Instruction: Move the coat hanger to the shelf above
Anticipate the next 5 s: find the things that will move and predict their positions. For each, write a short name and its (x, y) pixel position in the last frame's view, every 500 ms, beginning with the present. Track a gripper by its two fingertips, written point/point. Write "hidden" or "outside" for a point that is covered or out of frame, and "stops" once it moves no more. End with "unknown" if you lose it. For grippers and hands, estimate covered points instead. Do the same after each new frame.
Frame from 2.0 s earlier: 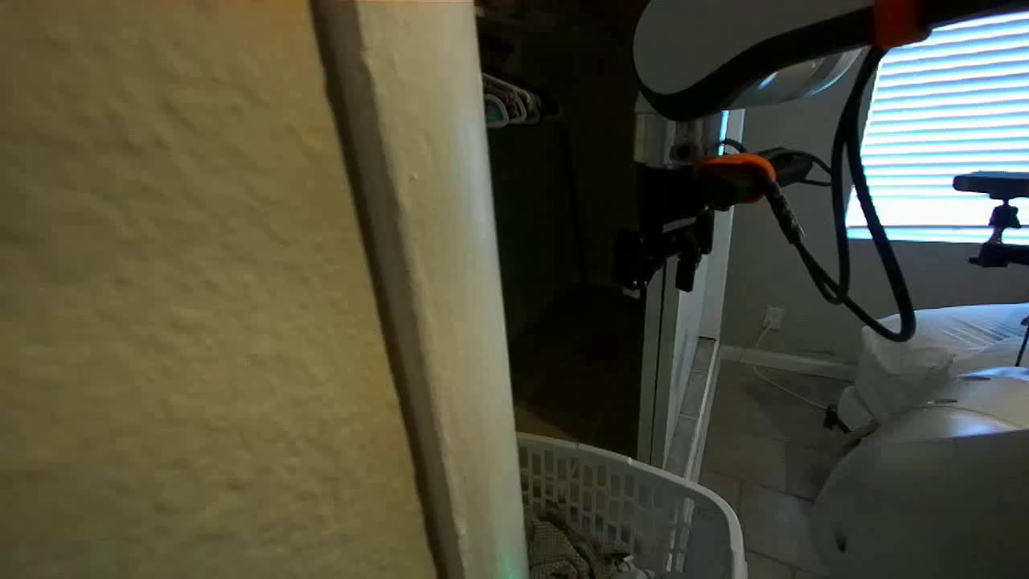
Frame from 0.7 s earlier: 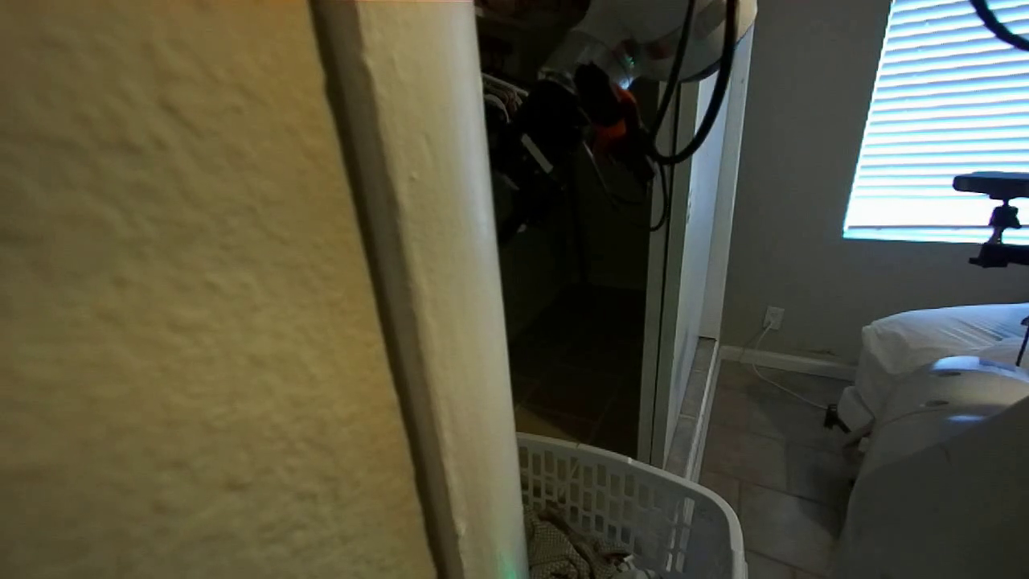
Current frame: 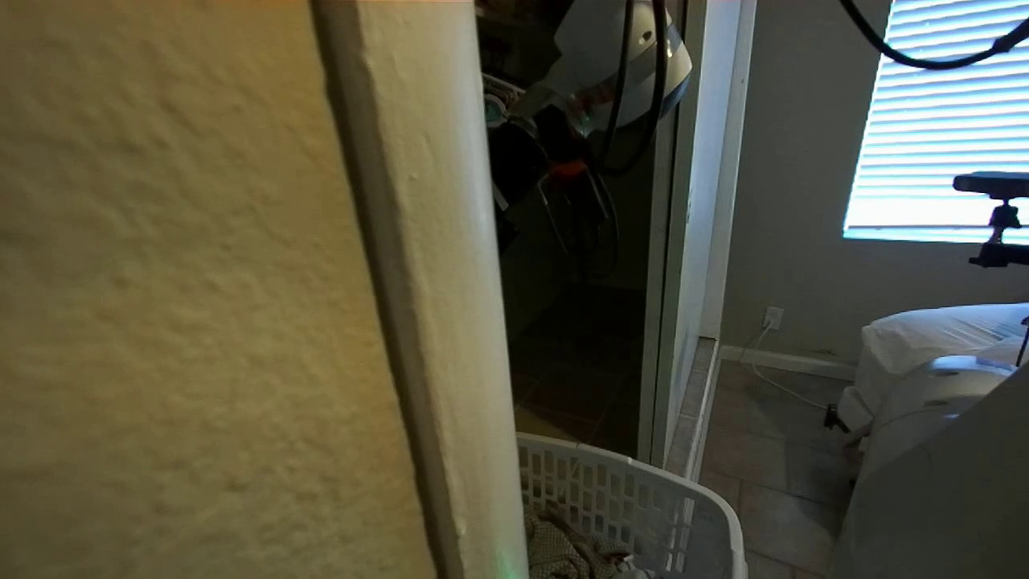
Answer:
gripper: (451, 276)/(404, 228) (449, 279)/(412, 224) (405, 286)/(379, 224) (375, 291)/(350, 230) (355, 281)/(331, 221) (346, 285)/(323, 228) (337, 283)/(323, 250) (338, 288)/(315, 237) (327, 284)/(318, 265) (320, 270)/(317, 265) (342, 252)/(340, 247)

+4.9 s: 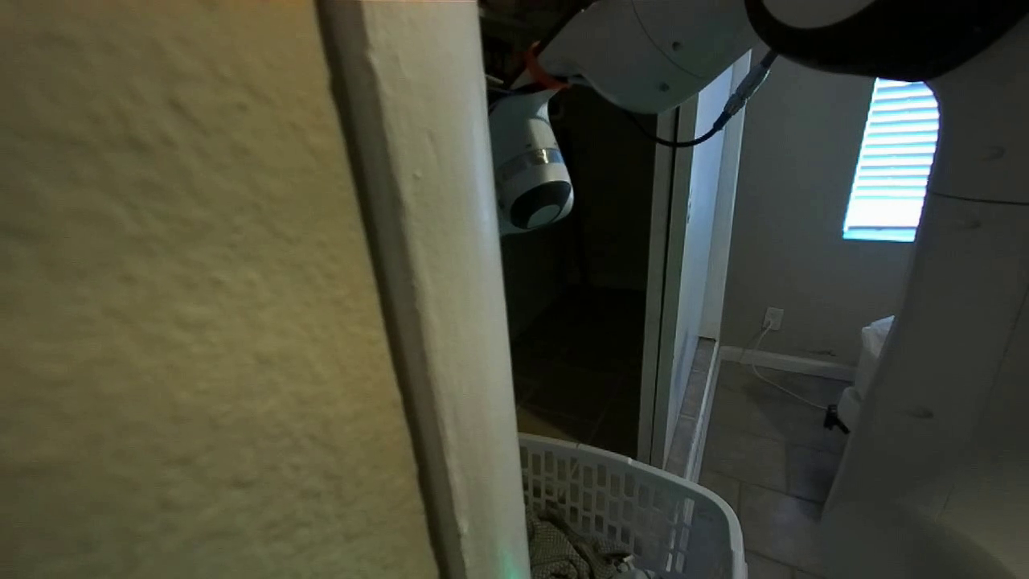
white coat hanger: hidden hidden hidden (453, 238) (481, 219) (498, 205) (508, 196) (512, 190) (514, 185) (506, 167) (475, 163)
gripper: (337, 256)/(336, 250) (381, 237)/(379, 231) (438, 253)/(437, 247) (480, 246)/(480, 240) (511, 227)/(511, 220) (530, 214)/(530, 208) (534, 215)/(534, 208) (543, 212)/(544, 205) (547, 204)/(548, 197) (541, 186)/(542, 179) (500, 176)/(500, 169)

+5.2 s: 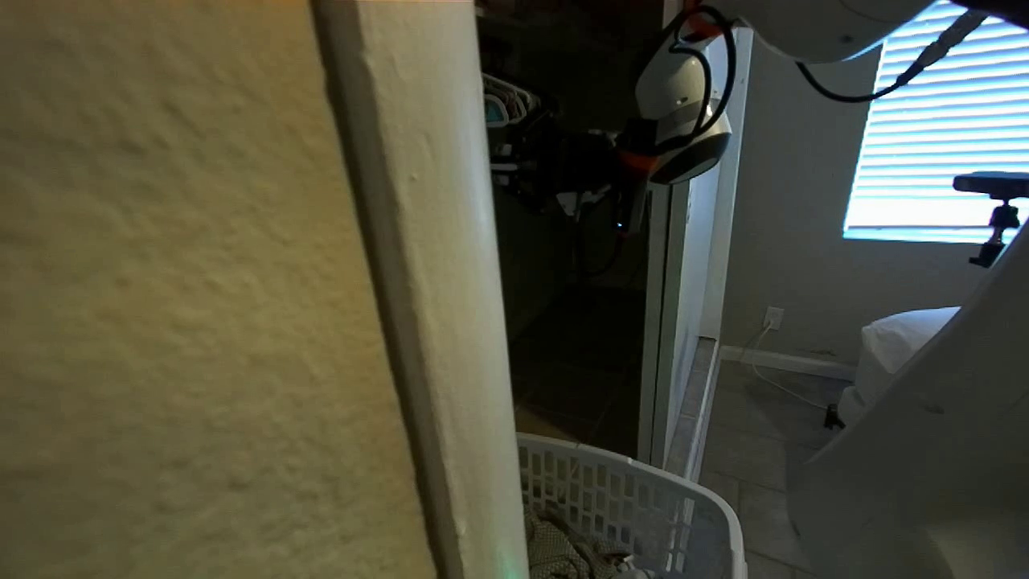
gripper: (482, 173)/(482, 166) (448, 147)/(447, 140) (407, 128)/(406, 120) (361, 121)/(359, 113) (317, 128)/(314, 121) (283, 126)/(280, 118) (251, 127)/(248, 119) (247, 153)/(228, 103) (268, 171)/(236, 92) (361, 164)/(328, 92) (421, 169)/(392, 98)

